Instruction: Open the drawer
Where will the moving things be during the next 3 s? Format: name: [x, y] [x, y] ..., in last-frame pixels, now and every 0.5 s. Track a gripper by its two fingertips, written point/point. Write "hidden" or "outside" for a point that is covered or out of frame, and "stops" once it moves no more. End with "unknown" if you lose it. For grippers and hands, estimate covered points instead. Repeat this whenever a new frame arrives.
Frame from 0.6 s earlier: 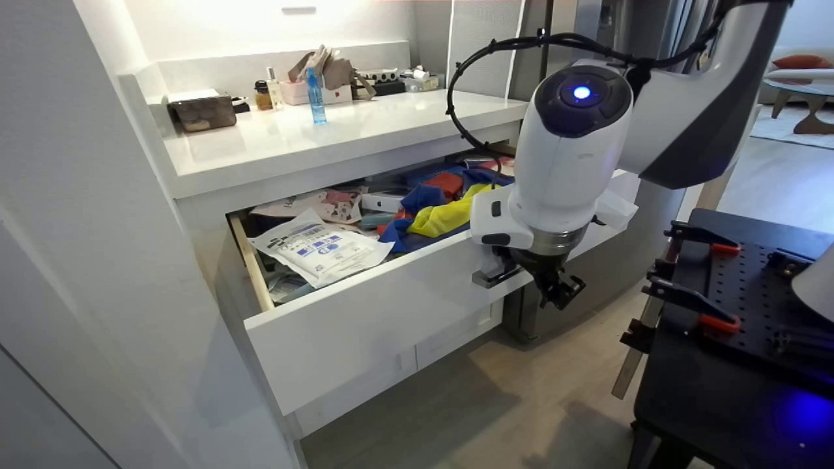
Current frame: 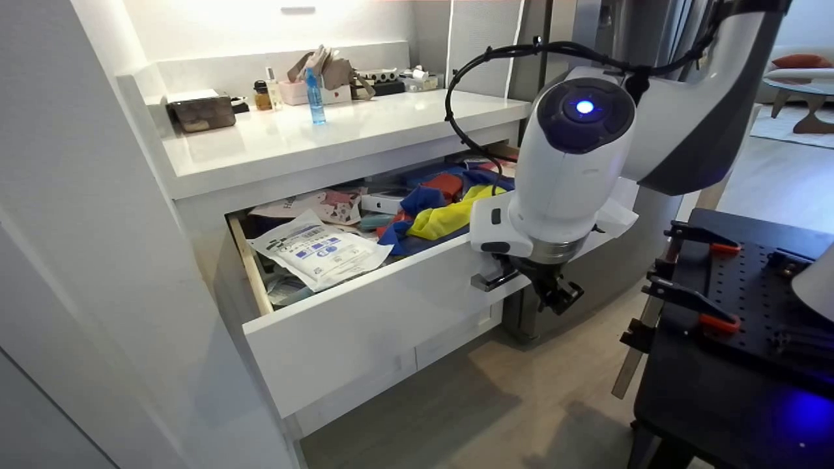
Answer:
white drawer: [421, 267] [422, 268] [421, 268] [415, 255] stops
gripper: [509, 279]/[541, 308] [509, 279]/[542, 308] [508, 279]/[540, 309] [477, 231]/[500, 268] [470, 194]/[488, 234] [481, 179]/[500, 218] [492, 170]/[513, 205]

